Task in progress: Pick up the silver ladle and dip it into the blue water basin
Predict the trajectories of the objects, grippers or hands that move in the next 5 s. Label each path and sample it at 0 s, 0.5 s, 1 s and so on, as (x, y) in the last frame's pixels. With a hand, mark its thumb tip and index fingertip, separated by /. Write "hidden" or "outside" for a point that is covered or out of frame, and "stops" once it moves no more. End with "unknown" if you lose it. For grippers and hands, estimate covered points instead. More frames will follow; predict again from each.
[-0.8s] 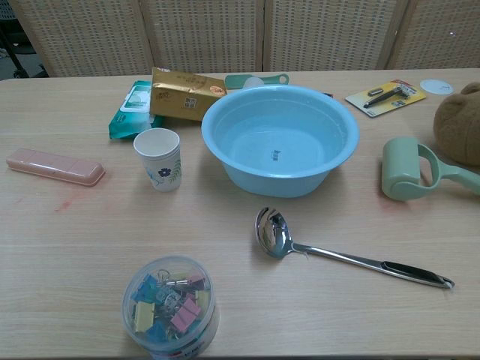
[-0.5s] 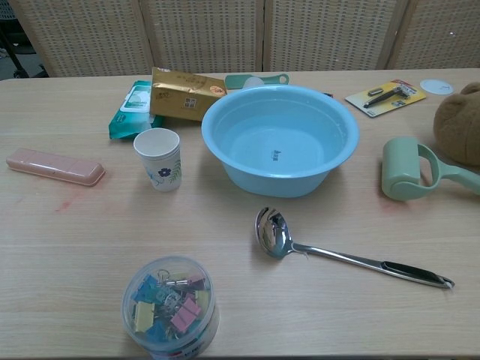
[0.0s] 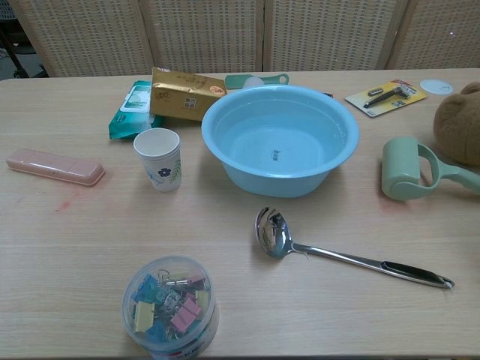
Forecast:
silver ladle: (339, 255) (339, 255) (339, 255) (339, 255) (339, 255) (338, 251) (338, 250) (337, 246) (333, 241) (331, 226) (322, 168)
five-fingered robot hand: outside (434, 284)/(373, 201) (416, 290)/(363, 218) (398, 295)/(357, 239) (409, 289)/(370, 236) (406, 277)/(371, 227) (398, 272)/(374, 234) (391, 259)/(381, 244) (391, 245)/(382, 232) (395, 225)/(386, 212) (394, 166)/(385, 152)

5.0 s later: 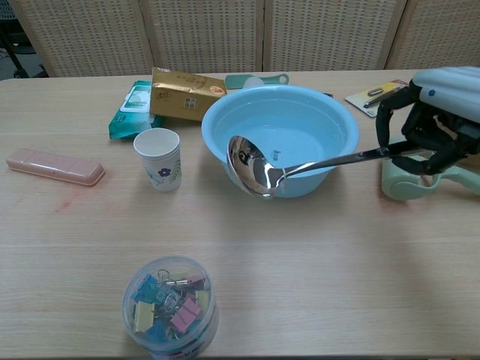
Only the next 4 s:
silver ladle: (320, 164) (275, 106) (284, 97) (291, 102) (293, 118) (293, 133) (298, 138) (297, 116) (297, 101)
five-fingered robot hand: (394, 160)/(384, 146) (343, 88)/(335, 77) (342, 77)/(333, 67) (338, 78)/(329, 69) (333, 93)/(325, 85) (338, 110)/(329, 101) (349, 109)/(342, 99) (351, 85)/(345, 73) (357, 69)/(350, 57)

